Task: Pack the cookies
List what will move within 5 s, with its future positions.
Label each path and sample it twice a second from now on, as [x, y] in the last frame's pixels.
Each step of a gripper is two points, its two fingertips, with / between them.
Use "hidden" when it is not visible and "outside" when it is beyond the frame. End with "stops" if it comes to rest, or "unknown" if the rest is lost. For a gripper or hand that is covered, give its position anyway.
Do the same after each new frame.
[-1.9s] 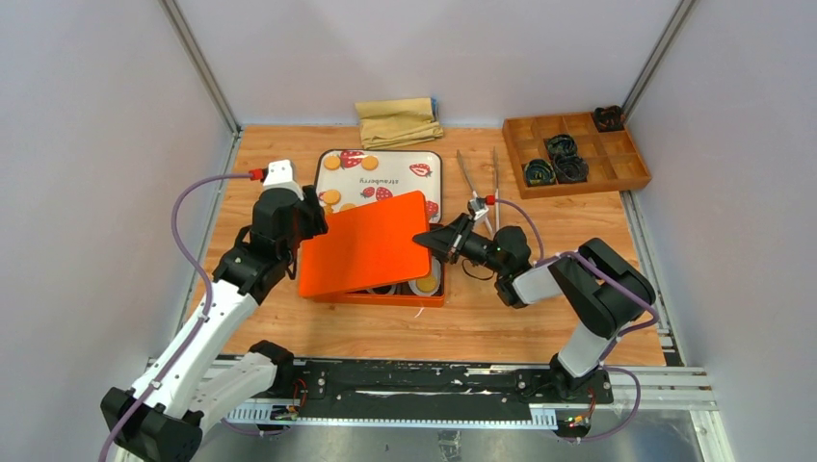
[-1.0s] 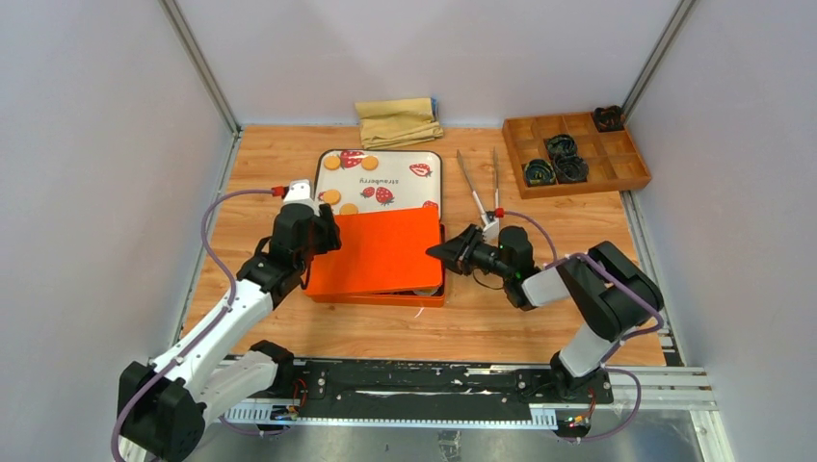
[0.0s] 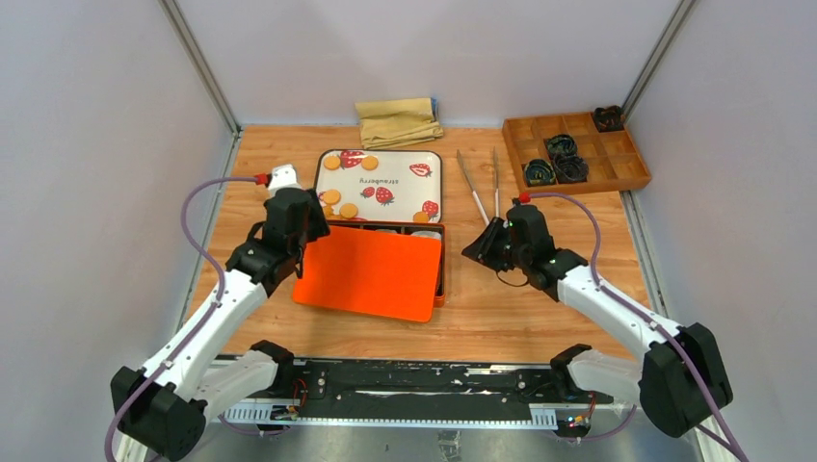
orange box lid: [368, 273] [368, 273] [368, 273] [367, 273] [366, 273] [364, 272] [364, 271] [365, 268] [361, 257] stops
robot's left gripper: [299, 221]/[321, 215] [280, 251]/[303, 244] [278, 273]/[299, 266] [285, 277]/[305, 270] [296, 264]/[316, 257] [253, 254]/[272, 241] [255, 262]/[273, 250] [269, 264]/[286, 253] [283, 261]/[298, 251] [270, 251]/[285, 240] [268, 273]/[278, 265]
robot's right gripper: [464, 251]/[470, 254] [466, 250]/[475, 252] [468, 267]/[473, 268] [460, 287]/[465, 287] [451, 290]/[453, 289] [409, 319]/[409, 319] [395, 342]/[395, 342] [409, 330]/[409, 330] [423, 304]/[423, 304] [434, 265]/[434, 265] [458, 244]/[458, 244]

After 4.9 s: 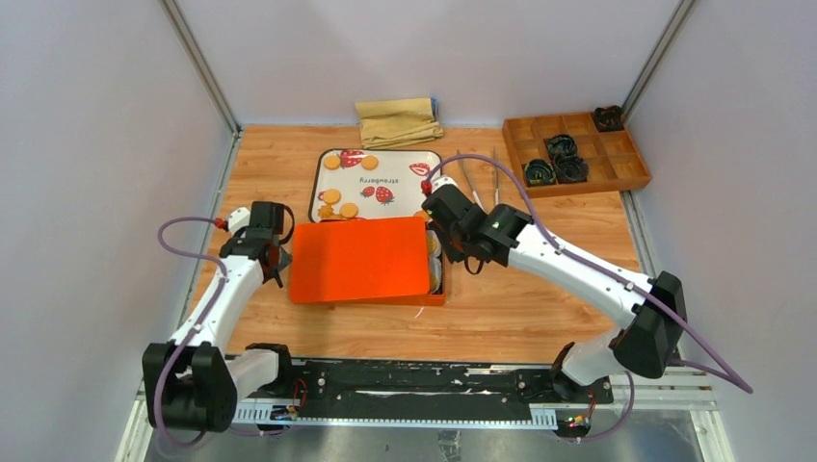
orange box lid: [360, 260] [371, 260] [376, 262] [377, 262] [377, 262] [377, 262] [377, 258] stops
robot's left gripper: [266, 272]/[277, 264] [285, 278]/[292, 272] [296, 267]/[303, 261] [300, 262]/[306, 257] [300, 258]/[306, 253] [298, 255]/[304, 250] [298, 255]/[304, 251] [298, 255]/[304, 250] [303, 255]/[309, 250] [305, 250]/[311, 246] [307, 249]/[313, 245]
robot's right gripper: [454, 247]/[454, 247] [473, 265]/[473, 265] [449, 267]/[449, 267] [456, 245]/[456, 245] [402, 313]/[402, 313] [385, 323]/[385, 323] [390, 311]/[390, 311] [389, 298]/[389, 298] [412, 256]/[412, 256] [458, 253]/[458, 253] [446, 246]/[446, 246]

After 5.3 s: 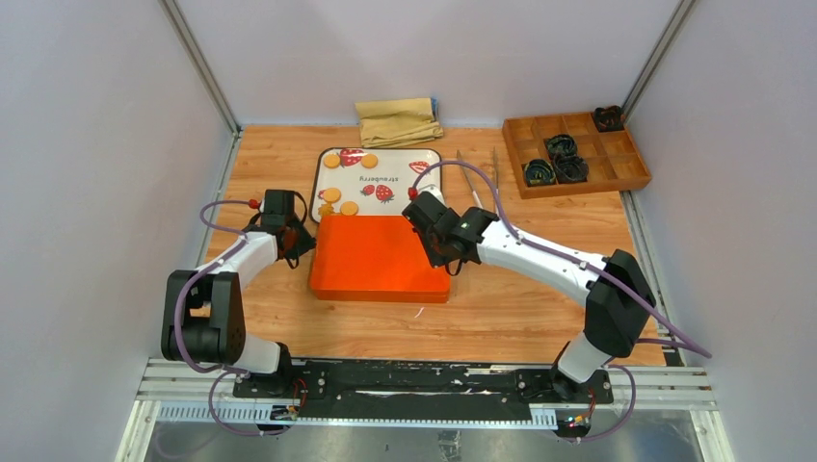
orange box lid: [380, 255] [380, 255] [381, 256] [383, 257] [383, 257] [383, 257] [383, 257] [383, 257] [385, 257] [391, 257] [398, 260]
orange cookie box base: [380, 260] [380, 260] [381, 261] [383, 262] [383, 262] [383, 262] [383, 262] [383, 262] [385, 262] [391, 262] [398, 265]
robot's left gripper: [307, 249]/[313, 245] [309, 245]/[315, 241] [305, 240]/[311, 236] [323, 214]/[330, 210] [353, 226]/[359, 224] [363, 217]/[368, 215] [364, 218]/[369, 216] [346, 216]/[351, 215] [296, 229]/[301, 226] [313, 254]/[318, 252] [321, 258]/[325, 257]
robot's right gripper: [438, 255]/[438, 255] [436, 271]/[436, 271] [441, 265]/[441, 265] [449, 227]/[449, 227] [439, 215]/[439, 215] [439, 223]/[439, 223] [441, 226]/[441, 226] [447, 231]/[447, 231] [474, 228]/[474, 228] [466, 255]/[466, 255] [469, 262]/[469, 262]

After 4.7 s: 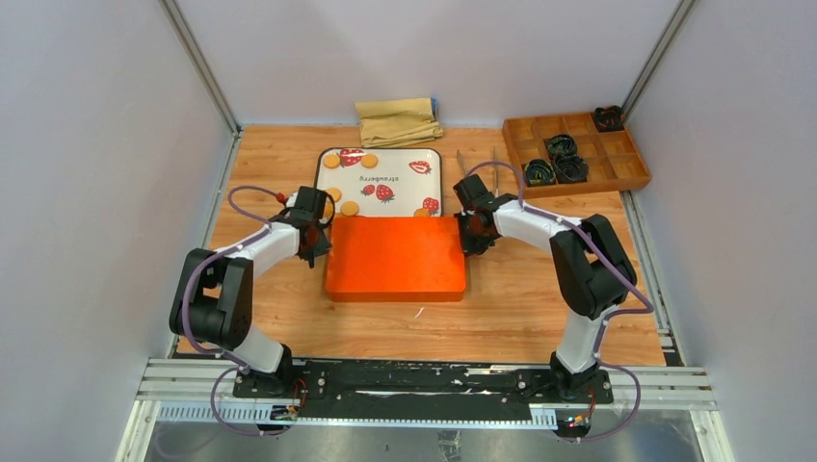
orange box lid: [396, 257] [399, 263] [401, 267] [401, 267] [400, 270] [400, 278] [399, 286] stops
orange cookie box base: [396, 262] [399, 268] [401, 272] [401, 272] [400, 275] [400, 283] [399, 291] stops
strawberry-print tray with cookies: [377, 185] [377, 185] [377, 185] [377, 185] [377, 185] [377, 186] [378, 186] [379, 187] [392, 193] stops
robot's left gripper: [318, 254]/[322, 253] [320, 269]/[325, 268] [315, 255]/[322, 253] [327, 210]/[333, 208] [353, 218]/[358, 217] [350, 241]/[356, 240] [347, 204]/[353, 202] [330, 187]/[338, 185] [331, 197]/[339, 195] stops
robot's right gripper: [465, 254]/[465, 254] [470, 269]/[470, 269] [472, 253]/[472, 253] [449, 202]/[449, 202] [443, 222]/[443, 222] [452, 242]/[452, 242] [430, 193]/[430, 193] [432, 208]/[432, 208] [447, 226]/[447, 226] [447, 209]/[449, 209] [483, 205]/[488, 204]

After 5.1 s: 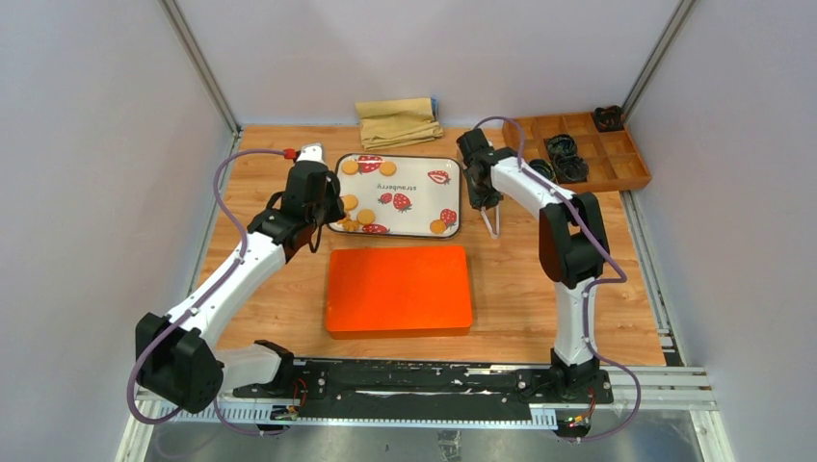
metal tongs: [484, 193] [488, 198] [489, 217] [479, 223] [479, 223] [479, 223] [483, 223] [489, 222] stops
robot's left gripper: [333, 204]/[342, 203] [334, 204]/[342, 203] [340, 209]/[348, 207] [341, 209]/[349, 207] [342, 204]/[347, 203] [331, 200]/[333, 200] [334, 211]/[336, 210] [332, 223]/[334, 222] [331, 230]/[333, 229] [330, 216]/[335, 215] [310, 155]/[329, 150]
robot's right gripper: [482, 208]/[487, 208] [485, 223]/[486, 223] [485, 240]/[485, 240] [477, 247]/[485, 246] [478, 226]/[478, 226] [483, 238]/[483, 238] [493, 237]/[493, 237] [497, 236]/[497, 236] [502, 240]/[502, 240] [501, 231]/[501, 231] [505, 199]/[506, 199]

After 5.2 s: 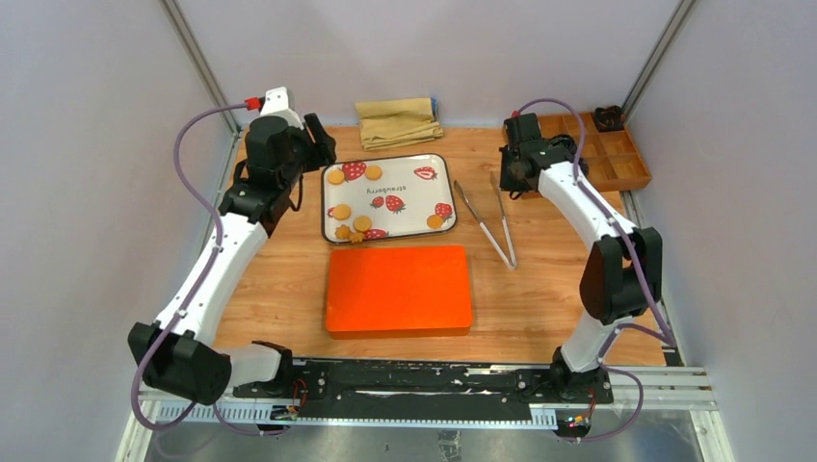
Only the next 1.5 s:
robot's left gripper: [310, 145]/[334, 140] [358, 188]/[383, 192] [366, 227]/[390, 232] [352, 215]/[378, 220]
robot's right gripper: [508, 187]/[511, 187] [493, 188]/[499, 187] [494, 199]/[509, 198] [495, 202]/[509, 201]

